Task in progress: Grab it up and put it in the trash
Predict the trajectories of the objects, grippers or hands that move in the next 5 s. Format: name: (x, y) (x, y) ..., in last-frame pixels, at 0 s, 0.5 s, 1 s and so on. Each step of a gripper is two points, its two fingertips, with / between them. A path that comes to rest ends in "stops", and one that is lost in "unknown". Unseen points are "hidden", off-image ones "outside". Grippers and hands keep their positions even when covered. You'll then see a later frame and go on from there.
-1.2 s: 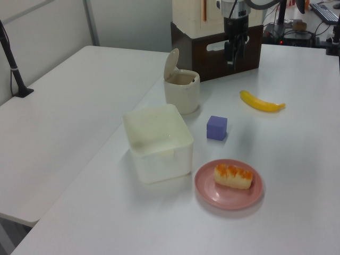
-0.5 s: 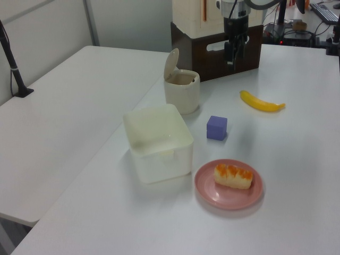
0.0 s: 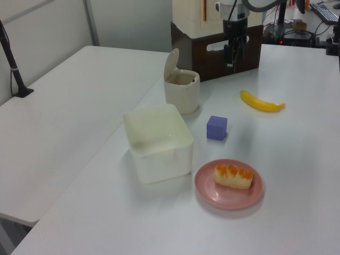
purple cube: (217, 128) (217, 128) (217, 128) (217, 128) (217, 128) (217, 128) (217, 128) (216, 129) (216, 126) (218, 93) (206, 61)
gripper: (240, 59)/(232, 71) (240, 60)/(232, 72) (240, 61)/(231, 73) (240, 61)/(231, 73) (239, 62)/(231, 74) (238, 66)/(230, 79) (241, 93)/(236, 109) (216, 119)/(210, 136) (210, 129)/(206, 139) (216, 90)/(211, 98) (194, 57)/(188, 62)

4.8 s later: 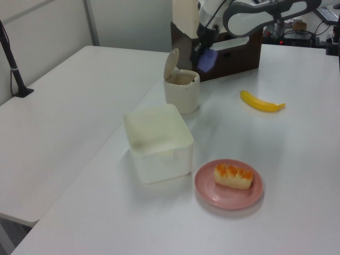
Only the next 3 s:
purple cube: (206, 59) (205, 63) (224, 70) (231, 103) (248, 104) stops
gripper: (200, 60)/(195, 65) (194, 62)/(188, 67) (218, 74)/(216, 80) (218, 91)/(214, 103) (216, 96)/(211, 110) (218, 73)/(206, 85) (221, 64)/(209, 75)

